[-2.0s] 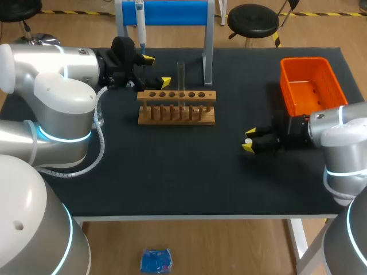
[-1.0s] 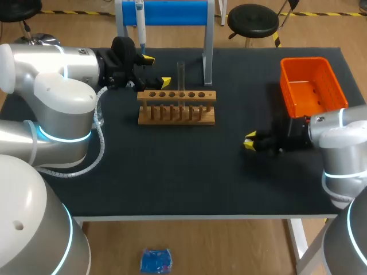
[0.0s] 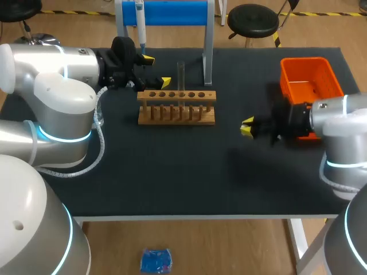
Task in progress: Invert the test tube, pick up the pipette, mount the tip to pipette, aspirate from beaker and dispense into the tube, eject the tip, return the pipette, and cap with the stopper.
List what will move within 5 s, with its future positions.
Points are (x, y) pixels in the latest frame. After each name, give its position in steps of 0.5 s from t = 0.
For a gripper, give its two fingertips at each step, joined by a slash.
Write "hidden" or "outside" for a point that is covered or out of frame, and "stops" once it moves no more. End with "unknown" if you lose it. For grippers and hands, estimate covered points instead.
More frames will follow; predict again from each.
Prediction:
small white stopper: (245, 128) (232, 101) (218, 73) (204, 55) (190, 52) (183, 54) (180, 56) stops
robot's right gripper: (240, 130)/(241, 126) (232, 96)/(233, 92) (214, 68)/(215, 64) (197, 57)/(198, 53) (183, 53)/(184, 49) (178, 55)/(179, 51) (175, 57)/(175, 53) stops

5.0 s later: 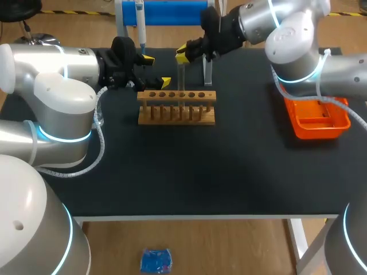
robot's right gripper: (175, 59)/(176, 56) (175, 59)/(175, 56) (175, 59)/(176, 56) (176, 59)/(177, 55) (178, 60)/(178, 56) (178, 62)/(179, 59) (179, 65)/(180, 62) (179, 71)/(181, 59) (182, 68)/(184, 49) (187, 62)/(186, 44) (185, 56)/(184, 51)

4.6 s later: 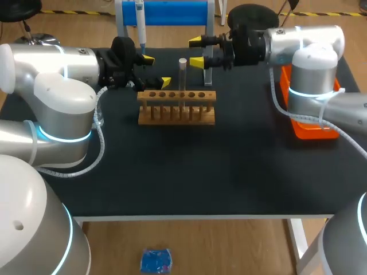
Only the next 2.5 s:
robot's right gripper: (188, 61)/(186, 45) (183, 56)/(183, 53) (179, 54)/(179, 54) (178, 56)/(178, 56) (178, 59)/(178, 59) (178, 61)/(178, 61)

